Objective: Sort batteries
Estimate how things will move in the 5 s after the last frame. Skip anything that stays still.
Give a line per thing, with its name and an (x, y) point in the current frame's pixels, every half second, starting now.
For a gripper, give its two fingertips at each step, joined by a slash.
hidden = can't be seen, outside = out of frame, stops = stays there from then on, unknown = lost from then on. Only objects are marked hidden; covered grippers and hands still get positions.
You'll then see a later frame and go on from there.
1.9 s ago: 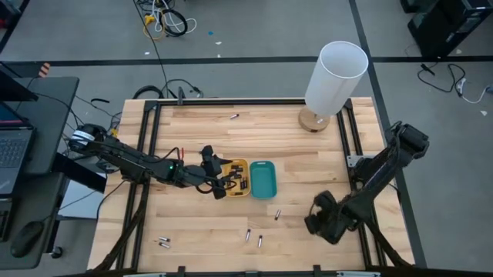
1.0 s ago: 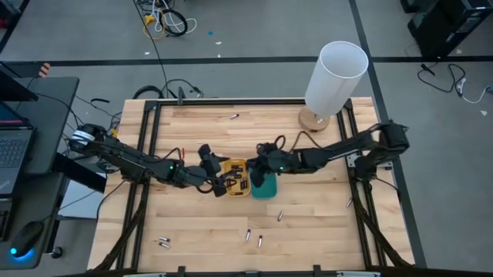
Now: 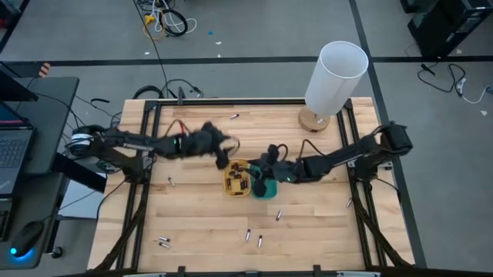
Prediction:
silver battery: (234, 116) (234, 116) (234, 116) (234, 116) (234, 116) hidden hidden hidden (258, 175) stops
robot's left gripper: (231, 138)/(235, 147) (230, 112)/(233, 121) (236, 110)/(239, 117) (232, 115)/(234, 121) (232, 116)/(232, 117) (235, 114)/(235, 115) (255, 162)/(255, 163) (261, 170)/(261, 175) (233, 148)/(236, 160) (198, 138)/(206, 147) (200, 142)/(208, 150)
robot's right gripper: (244, 168)/(247, 162) (266, 166)/(270, 160) (279, 169)/(284, 165) (281, 168)/(285, 164) (280, 166)/(283, 163) (278, 159)/(280, 157) (289, 158)/(291, 156) (291, 167)/(292, 165) (292, 166)/(293, 164) (292, 165)/(293, 163) (291, 161)/(293, 160)

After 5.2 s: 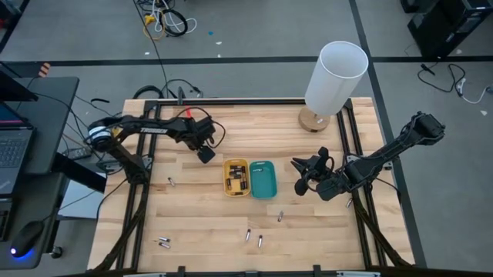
robot's left gripper: (199, 145)/(205, 153) (204, 149)/(204, 150) (225, 145)/(226, 146) (256, 163)/(256, 165) (259, 170)/(260, 175) (237, 166)/(239, 173) (191, 173)/(197, 180) (175, 176)/(180, 186) (167, 176)/(167, 187) (174, 177)/(174, 186) (170, 178)/(170, 188)

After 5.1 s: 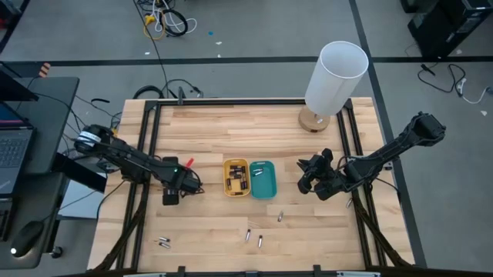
robot's left gripper: (170, 178)/(170, 187) (173, 184)/(173, 186) (197, 184)/(197, 186) (232, 173)/(232, 174) (255, 171)/(256, 172) (263, 172)/(265, 176) (265, 178)/(266, 185) (262, 188)/(262, 195) (256, 196)/(256, 203) (250, 193)/(249, 200) (235, 176)/(235, 184)
robot's right gripper: (297, 163)/(298, 161) (297, 163)/(298, 161) (295, 164)/(297, 162) (295, 167)/(296, 165) (294, 173)/(295, 171) (292, 175)/(293, 173) (314, 186)/(315, 184) (337, 200)/(337, 197) (349, 210)/(346, 199) (353, 207)/(351, 198) (348, 205)/(348, 204)

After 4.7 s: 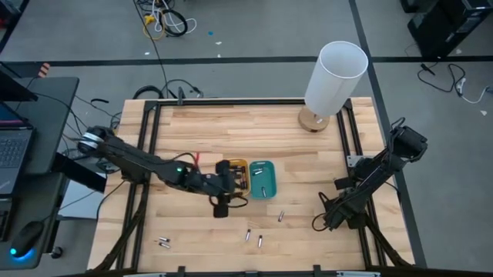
robot's left gripper: (243, 187)/(243, 195) (230, 176)/(230, 184) (225, 172)/(226, 178) (224, 174)/(225, 181) (227, 181)/(228, 187) (228, 181)/(229, 188) (223, 194)/(223, 200) (231, 188)/(231, 194) (233, 185)/(234, 191) (236, 191)/(236, 197) (241, 190)/(241, 197)
robot's right gripper: (351, 207)/(349, 201) (335, 207)/(335, 206) (282, 201)/(282, 200) (262, 184)/(262, 182) (261, 185)/(262, 177) (258, 186)/(260, 178) (260, 197)/(260, 188) (283, 223)/(280, 215) (283, 218)/(280, 210) (284, 218)/(281, 210) (281, 218)/(279, 214)

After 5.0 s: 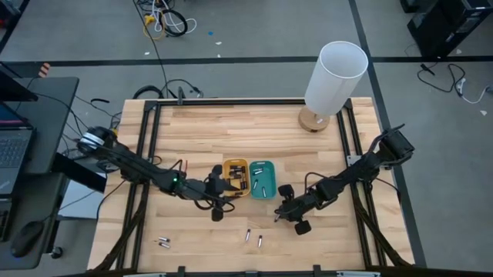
silver battery: (277, 217) (264, 212) (260, 193) (258, 192) (260, 185) stops
robot's left gripper: (241, 190)/(241, 197) (247, 193)/(248, 200) (253, 191)/(254, 202) (258, 182)/(259, 192) (260, 181)/(260, 183) (259, 171)/(261, 182) (252, 211)/(247, 222) (249, 220)/(243, 237) (256, 226)/(248, 245) (252, 227)/(246, 247) (250, 231)/(247, 241)
robot's right gripper: (281, 218)/(279, 214) (271, 212)/(271, 212) (264, 194)/(264, 194) (264, 193)/(264, 193) (264, 185)/(264, 184) (265, 184)/(267, 175) (270, 165)/(274, 158) stops

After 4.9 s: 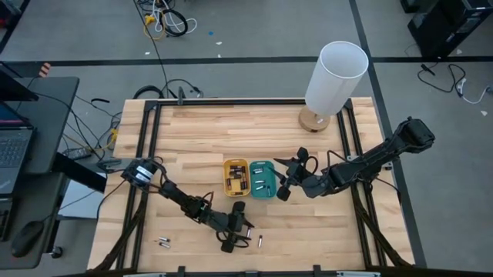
silver battery: (249, 232) (248, 227) (254, 209) (261, 183) (265, 181) (266, 189) stops
silver battery: (260, 241) (260, 241) (260, 241) (260, 241) (260, 241) (260, 241) (260, 241) (261, 245) (267, 246) (272, 247) (273, 245)
robot's left gripper: (250, 231)/(247, 241) (251, 229)/(248, 240) (259, 210)/(257, 222) (265, 174)/(266, 186) (267, 162)/(271, 177) (263, 194)/(261, 214) (263, 218)/(260, 239) (265, 236)/(259, 255) (270, 237)/(262, 255) (275, 242)/(269, 256) (275, 241)/(271, 251)
robot's right gripper: (270, 168)/(274, 160) (270, 168)/(274, 160) (271, 168)/(275, 160) (275, 163)/(279, 156) (283, 156)/(288, 150) (284, 155)/(289, 149) (283, 155)/(289, 149) (283, 157)/(289, 151) (283, 159)/(289, 153) stops

